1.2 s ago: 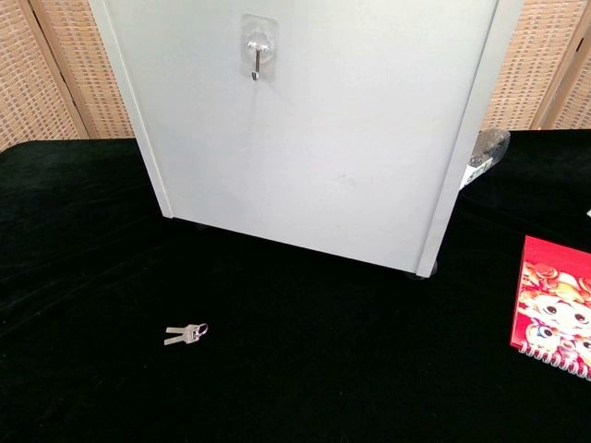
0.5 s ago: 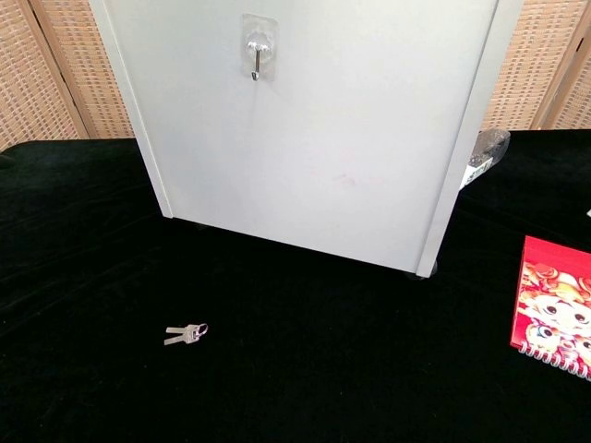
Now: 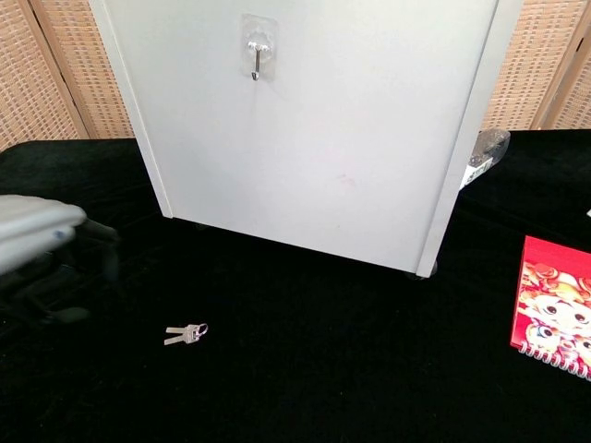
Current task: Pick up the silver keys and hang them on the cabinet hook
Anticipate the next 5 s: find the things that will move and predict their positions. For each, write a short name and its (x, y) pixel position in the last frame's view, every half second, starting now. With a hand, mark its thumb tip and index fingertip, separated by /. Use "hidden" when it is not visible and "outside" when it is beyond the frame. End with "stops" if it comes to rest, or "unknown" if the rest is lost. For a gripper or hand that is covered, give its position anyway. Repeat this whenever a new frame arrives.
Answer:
silver keys on a ring: (187, 334) (187, 334) (187, 334) (187, 334) (187, 334) (185, 334) (184, 333) (184, 334) (185, 329) (191, 300) (185, 232)
five-fingered robot hand: (86, 313)/(112, 280) (169, 322)/(188, 305) (187, 338)/(207, 322) (196, 336)/(217, 321) (196, 341)/(216, 327) (188, 340)/(207, 327) (182, 336)/(196, 325) (184, 336)/(194, 328) (184, 329)/(190, 325) (183, 301)/(187, 298) (170, 228)/(174, 222)

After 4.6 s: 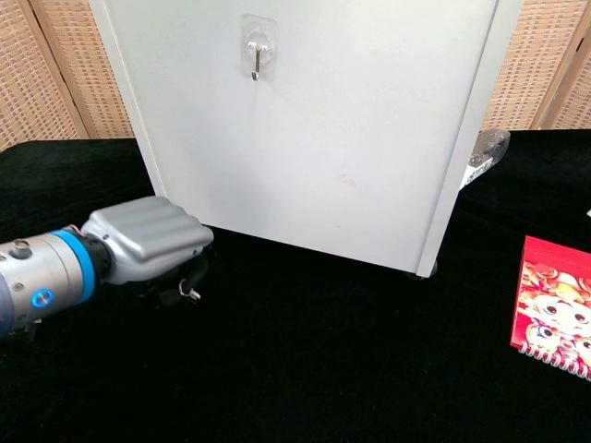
silver keys on a ring: (189, 293) (184, 217) (214, 156) (235, 110) (247, 95) (252, 96) (256, 96) (253, 98) (244, 96) (236, 90) (237, 91)
five-fingered robot hand: (180, 293)/(184, 290) (168, 211)/(172, 205) (200, 147)/(203, 141) (223, 99)/(226, 92) (236, 83)/(238, 76) (242, 85)/(244, 78) (246, 85)/(248, 77) (242, 87)/(245, 80) (232, 91)/(236, 78) (222, 93)/(231, 72) (220, 85)/(236, 59)

